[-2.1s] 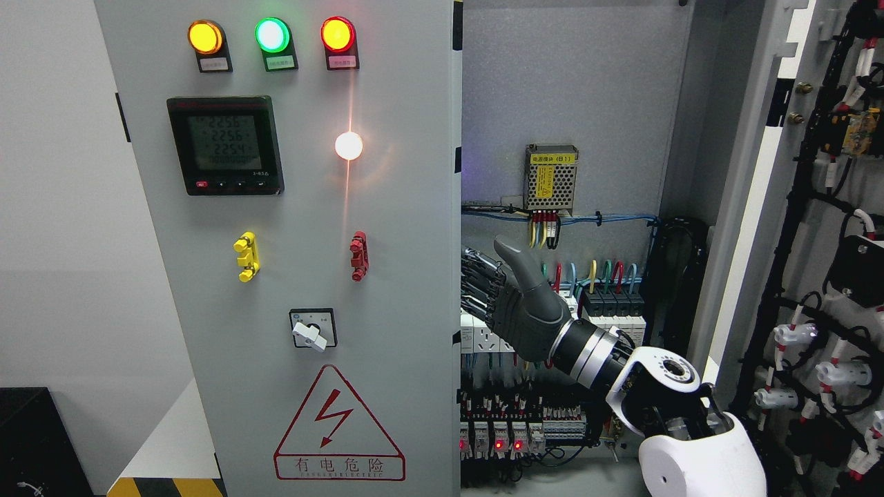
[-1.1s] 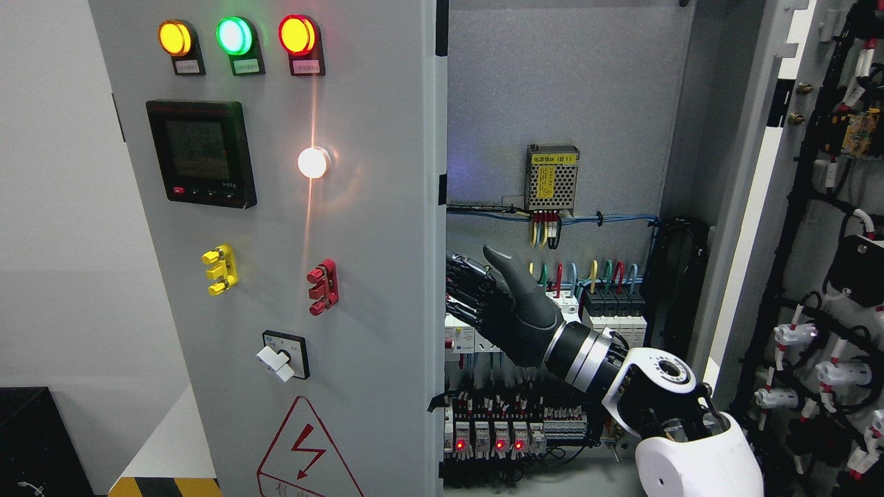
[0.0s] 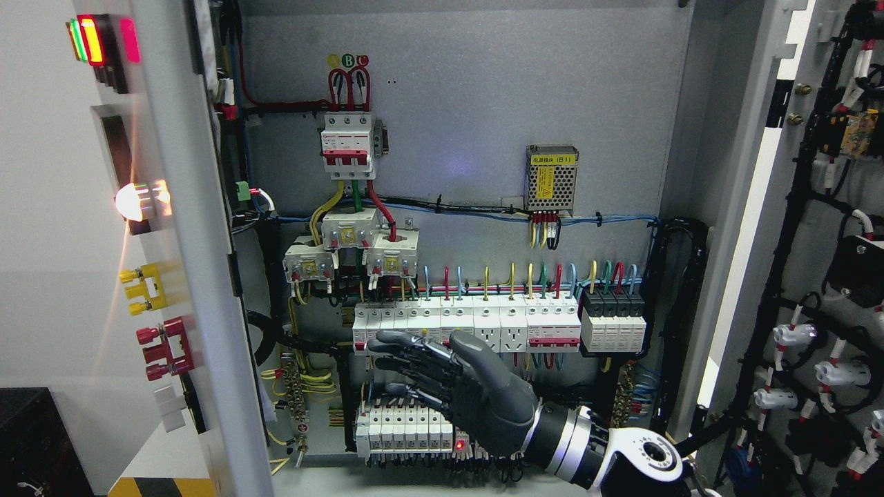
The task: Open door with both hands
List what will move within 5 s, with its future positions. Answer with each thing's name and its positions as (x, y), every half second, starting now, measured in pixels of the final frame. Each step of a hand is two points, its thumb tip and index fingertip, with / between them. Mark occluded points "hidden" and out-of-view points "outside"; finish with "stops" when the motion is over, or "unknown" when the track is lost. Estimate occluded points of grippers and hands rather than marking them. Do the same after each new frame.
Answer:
grey cabinet door with meter and indicator lamps: (180, 283) (170, 283) (170, 283) (148, 283) (112, 283) (88, 283) (79, 283) stops
right robot hand: (452, 335)/(377, 335) (411, 405)/(329, 405) (365, 463)/(281, 465) outside outside outside outside outside outside outside outside

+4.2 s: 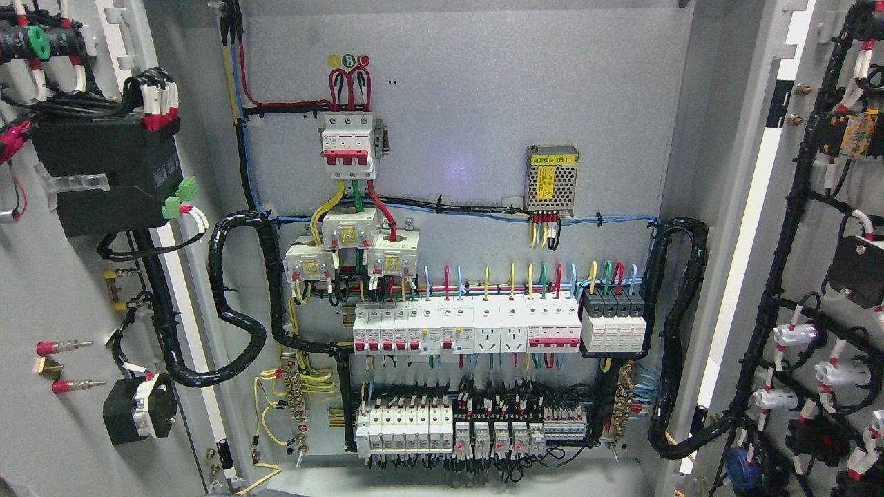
right robot hand: outside outside outside (440, 455)/(440, 473) (515, 450)/(513, 467) (585, 451)/(581, 468) (653, 455)/(646, 471) (704, 457)/(697, 476) (743, 456)/(738, 475) (765, 456)/(759, 475) (777, 455)/(770, 474)

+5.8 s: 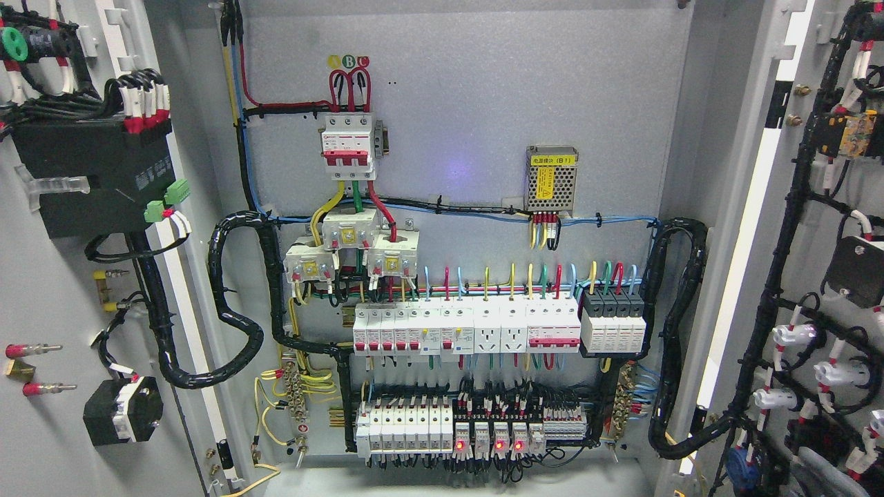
grey cabinet door with meter and indicator lamps: (68, 283) (64, 282) (61, 281) (58, 280) (55, 280) (53, 279) (51, 278) stops
right robot hand: (801, 451)/(796, 469) (812, 451)/(805, 469) (822, 451)/(814, 468) (833, 451)/(823, 468) outside outside outside outside outside outside outside
left robot hand: outside outside outside (43, 471)/(65, 465) (22, 466)/(40, 460) (0, 461)/(15, 456) outside outside outside outside outside

